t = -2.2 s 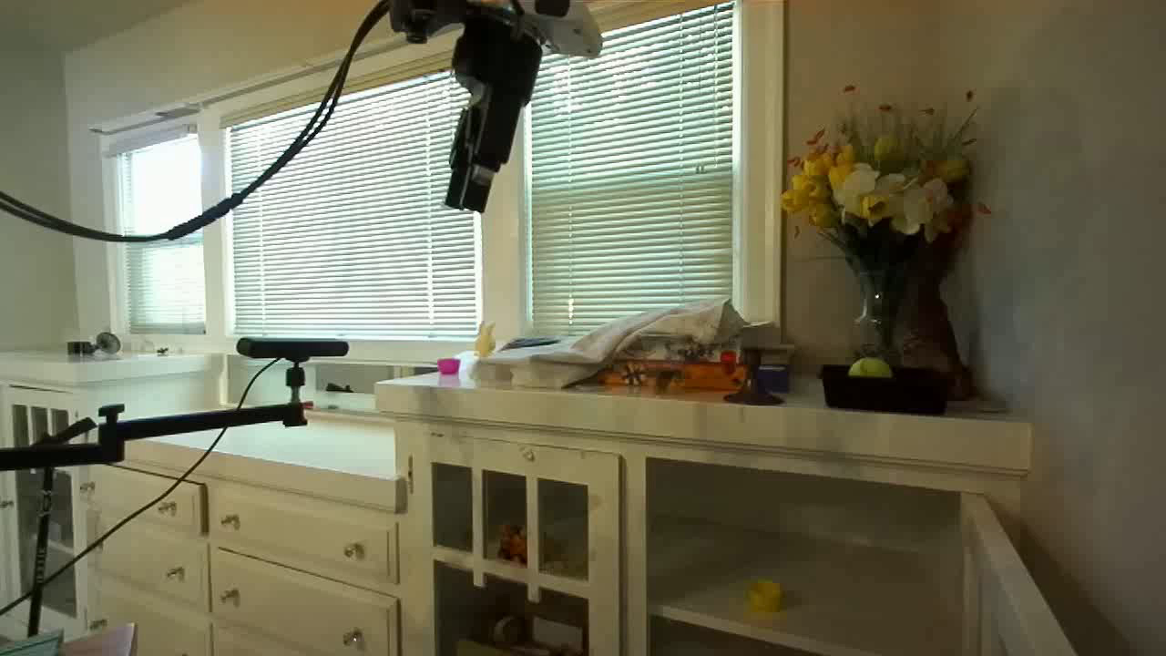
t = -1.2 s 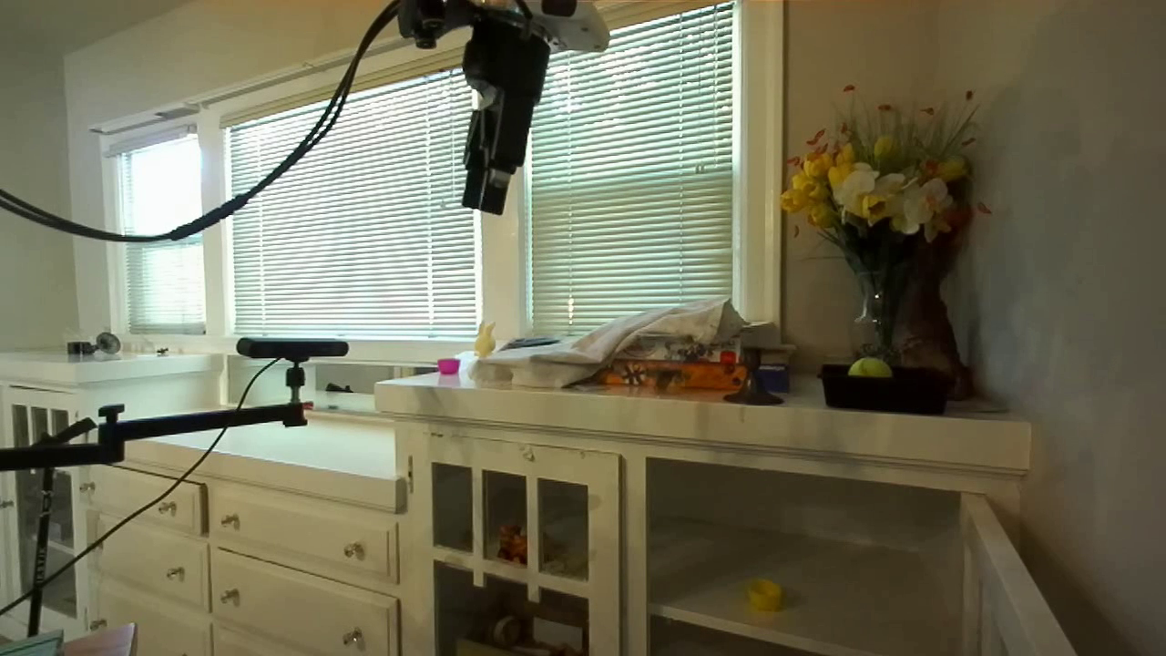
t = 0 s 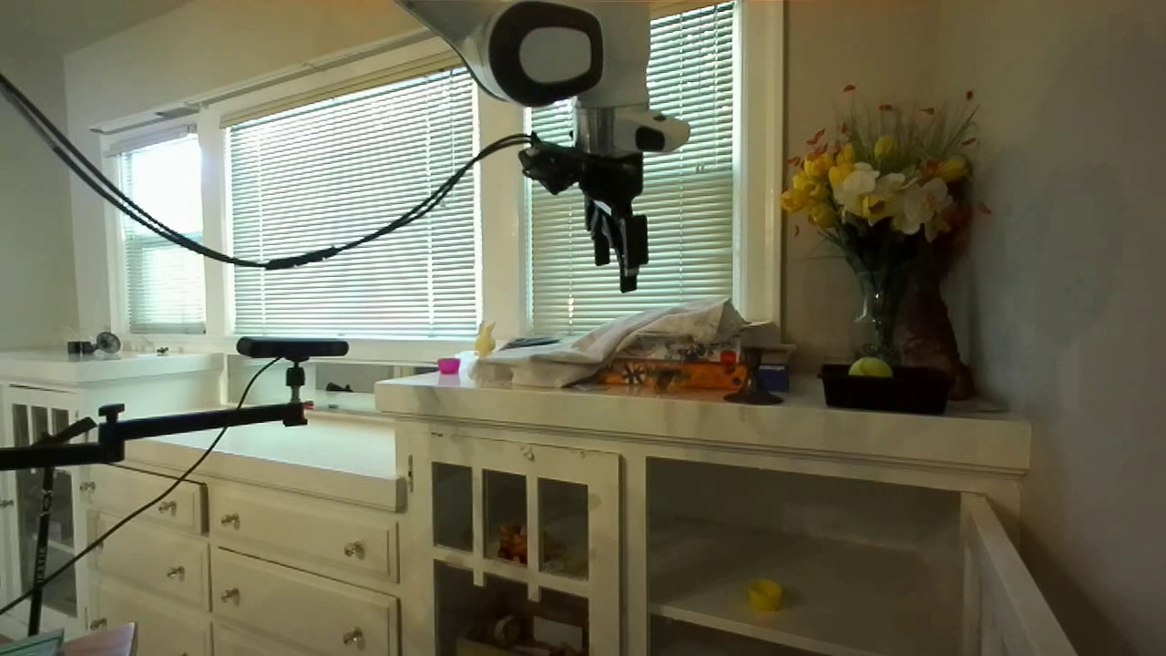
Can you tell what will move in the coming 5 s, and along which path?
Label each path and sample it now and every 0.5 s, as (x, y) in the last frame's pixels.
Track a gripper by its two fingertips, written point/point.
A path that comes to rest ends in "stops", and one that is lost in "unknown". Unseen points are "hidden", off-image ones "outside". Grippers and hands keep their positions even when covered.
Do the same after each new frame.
gripper: (629, 292)/(605, 268) (663, 317)/(638, 293) (673, 317)/(647, 293) (697, 343)/(670, 316) (683, 346)/(654, 319) (679, 353)/(652, 326) (676, 356)/(661, 341) (670, 352)/(668, 351) (672, 356)/(665, 349) (680, 357)/(658, 335) (678, 345)/(662, 329)

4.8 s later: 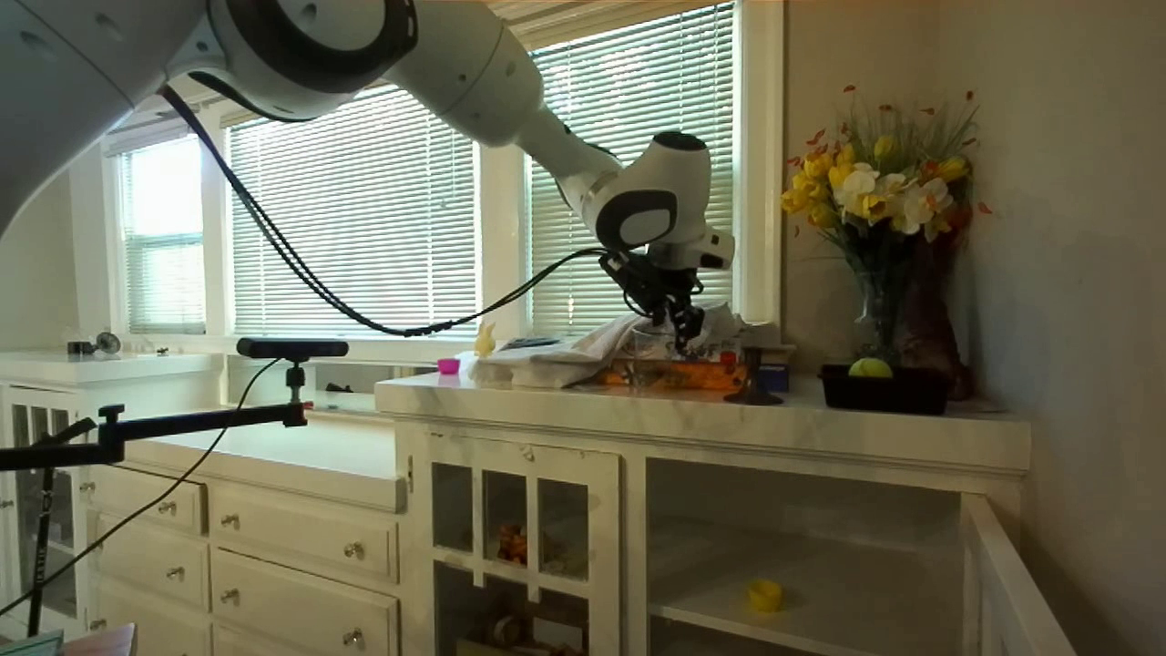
clear plastic cup: (656, 363) (656, 361) (661, 358) (706, 345) (771, 351) (818, 384) (826, 416) (833, 449) (832, 489) (816, 542) (801, 595)
gripper: (681, 348)/(659, 327) (673, 341)/(667, 334) (673, 336)/(671, 334) (723, 311)/(721, 309) (785, 308)/(784, 306) (843, 351)/(843, 348) (860, 405)/(859, 402) (839, 430)/(839, 426) (837, 447)/(838, 443) (831, 516)/(831, 512) (811, 575)/(811, 571)

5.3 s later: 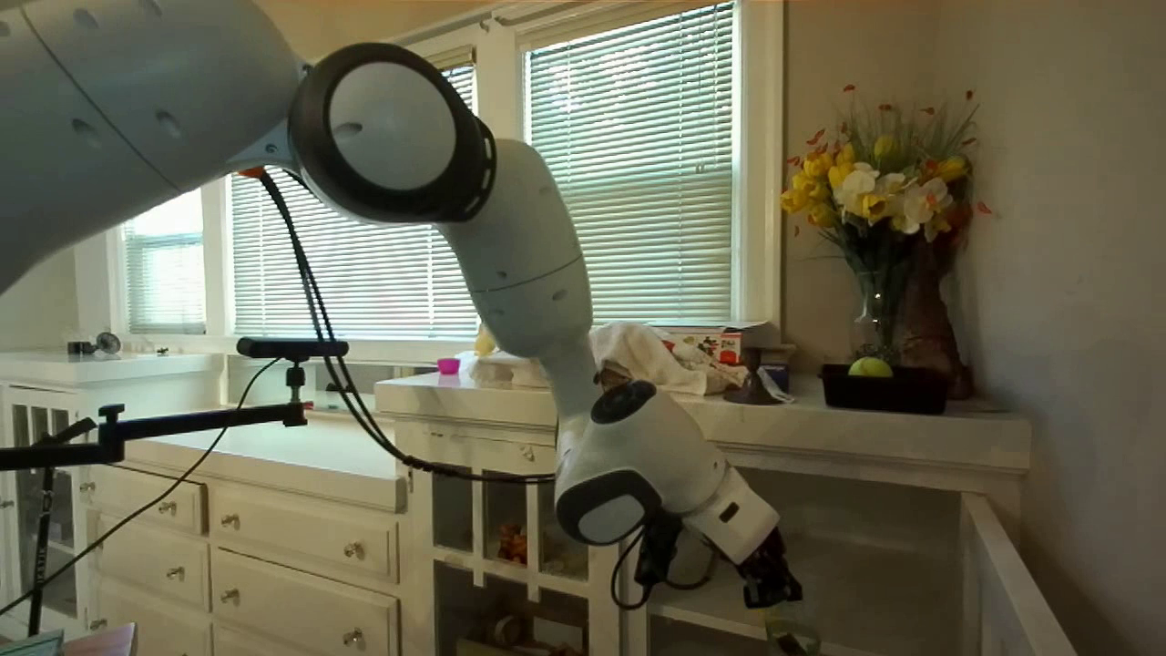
clear plastic cup: (793, 623) (785, 627) (773, 625) (758, 617) (742, 609) (728, 605) (720, 599) (716, 595) (712, 590) (708, 584) (707, 581)
gripper: (793, 594)/(793, 590) (783, 611)/(783, 607) (765, 587)/(764, 583) (756, 580)/(755, 577) (736, 558)/(735, 555) (725, 563)/(724, 560) (722, 562)/(721, 559) (717, 564)/(716, 561) (713, 567)/(712, 563) (713, 576)/(704, 545) (719, 585)/(703, 534)

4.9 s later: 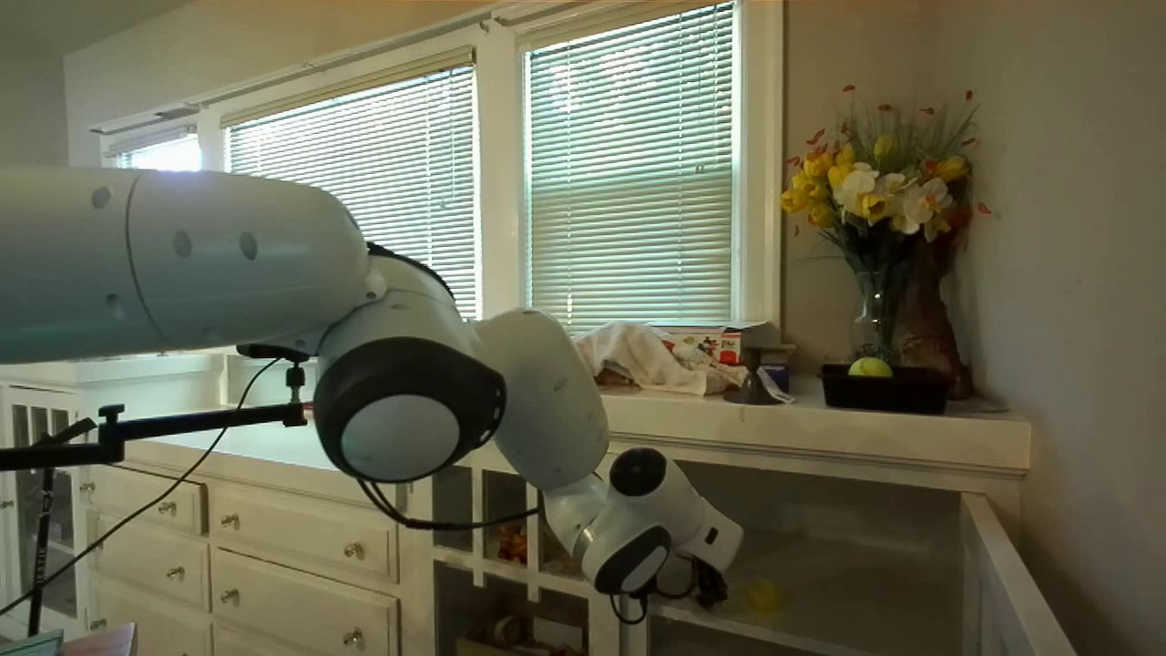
gripper: (718, 587)/(703, 537) (720, 570)/(702, 520) (772, 572)/(752, 518) (823, 644)/(814, 573) (841, 653)/(832, 580) outside/(818, 596) (873, 587)/(853, 545) (872, 586)/(852, 546) (871, 587)/(852, 546) (870, 590)/(849, 543) (841, 577)/(825, 525)

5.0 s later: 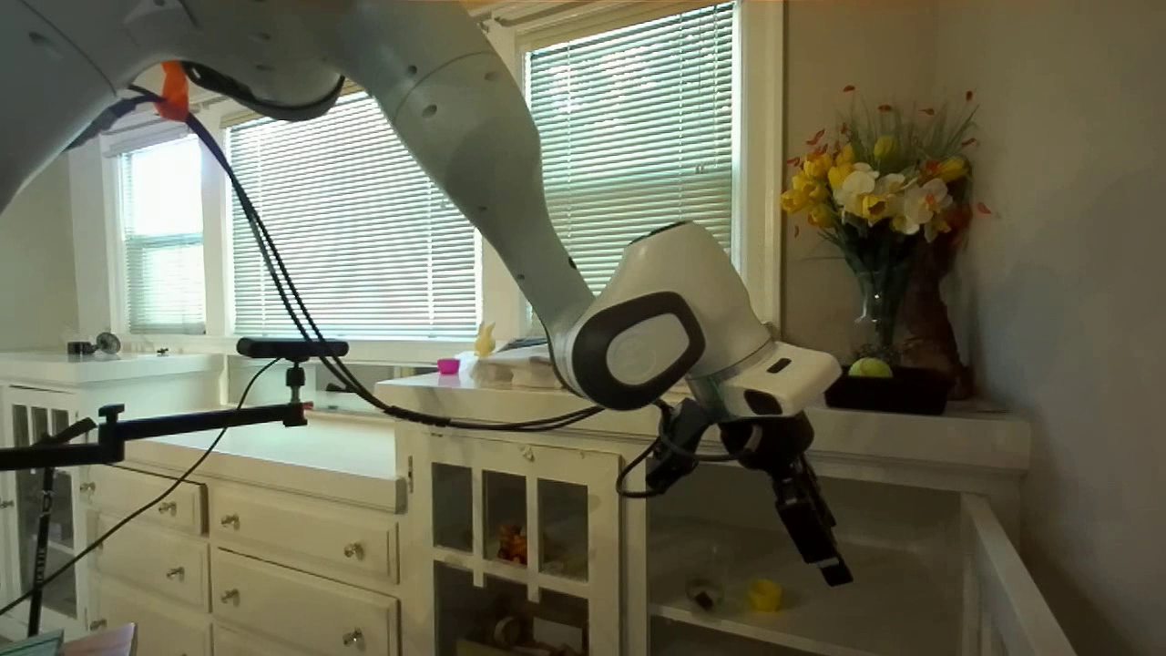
white cabinet door with glass panes: (1009, 609) (1009, 609) (1009, 609) (1009, 609) (1009, 609) (1009, 609) (1009, 609) (999, 609) (984, 611) (967, 612) (934, 612)
gripper: (841, 577)/(825, 525) (853, 520)/(850, 499) (1001, 504)/(1001, 503) (1110, 541)/(1109, 540) outside outside outside outside outside (1016, 652)/(1016, 651) (969, 616)/(968, 615)

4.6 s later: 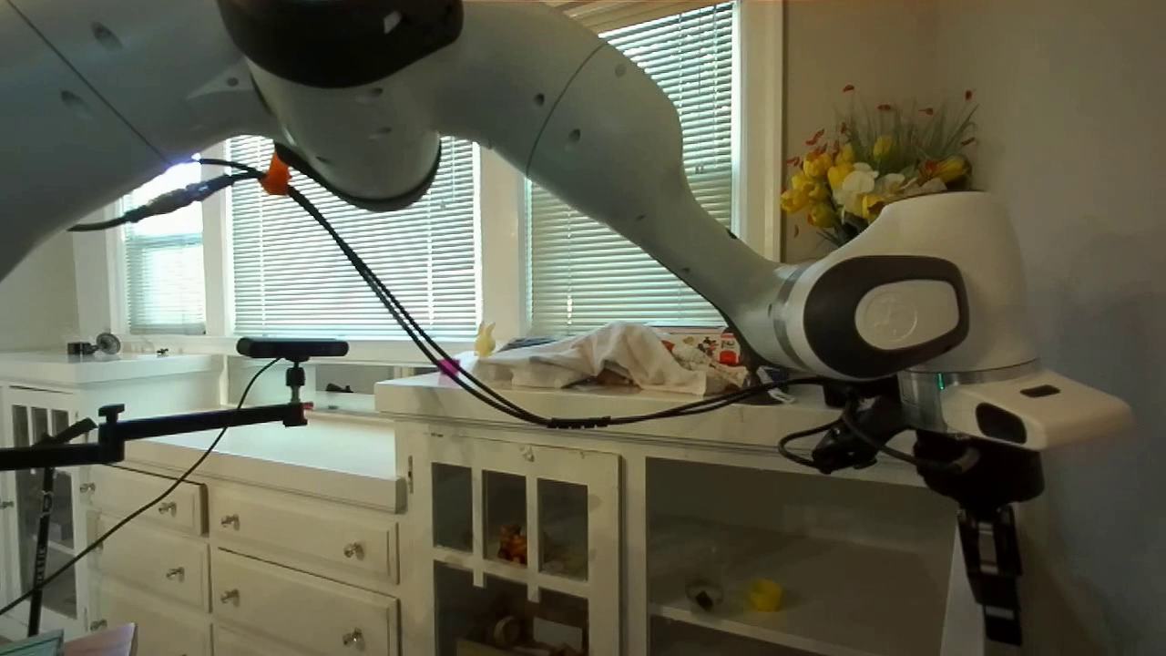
white cabinet door with glass panes: (962, 612) (927, 612) (898, 609) (874, 606) (853, 601) (833, 595) (820, 589) (816, 584) stops
gripper: (1010, 641)/(1010, 640) (955, 616)/(955, 615) (894, 638)/(894, 638) (849, 625)/(849, 625) (801, 607)/(801, 607) (768, 594)/(768, 594) (742, 566)/(742, 566) (723, 542)/(722, 542) (699, 516)/(698, 516) (702, 531)/(701, 531) (708, 550)/(700, 546)

